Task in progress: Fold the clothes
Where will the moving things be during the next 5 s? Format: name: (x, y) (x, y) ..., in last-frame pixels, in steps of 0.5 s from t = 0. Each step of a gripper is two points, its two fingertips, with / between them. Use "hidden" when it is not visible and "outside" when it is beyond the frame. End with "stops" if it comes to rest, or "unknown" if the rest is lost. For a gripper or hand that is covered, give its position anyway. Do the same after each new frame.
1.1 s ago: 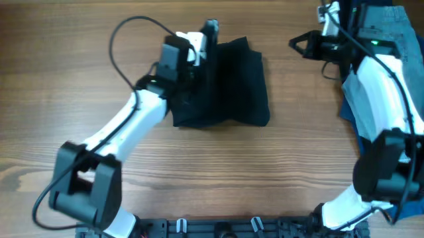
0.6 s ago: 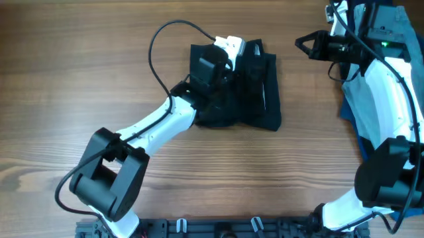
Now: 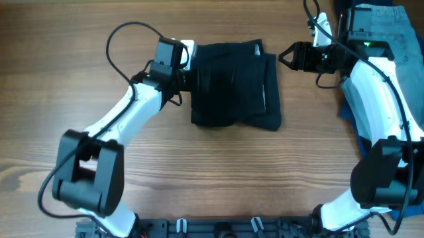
black garment: (235, 85) (235, 84) (197, 68) (121, 53) (90, 54) (93, 50) stops
robot's left gripper: (186, 75)/(214, 77) (197, 82)/(214, 85) (176, 58)/(176, 58) (70, 76)/(70, 76) (81, 75)/(81, 75) (97, 92)/(92, 62) (101, 67)/(134, 57) (138, 73)/(175, 85) (128, 67)/(167, 73) (104, 104)/(140, 103) (113, 128)/(145, 126)
robot's right gripper: (280, 58)/(295, 60) (282, 58)/(297, 60) (282, 58)/(298, 60) (282, 58)/(298, 60) (278, 57)/(293, 59) (277, 52)/(295, 53) (323, 14)/(363, 8) (327, 32)/(369, 17) stops

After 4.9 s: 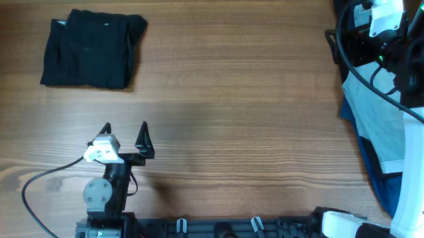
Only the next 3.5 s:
robot's right gripper: (327, 32)/(369, 18) (327, 32)/(369, 18) (327, 32)/(369, 18) (311, 92)/(354, 84) (297, 125)/(333, 120) stops

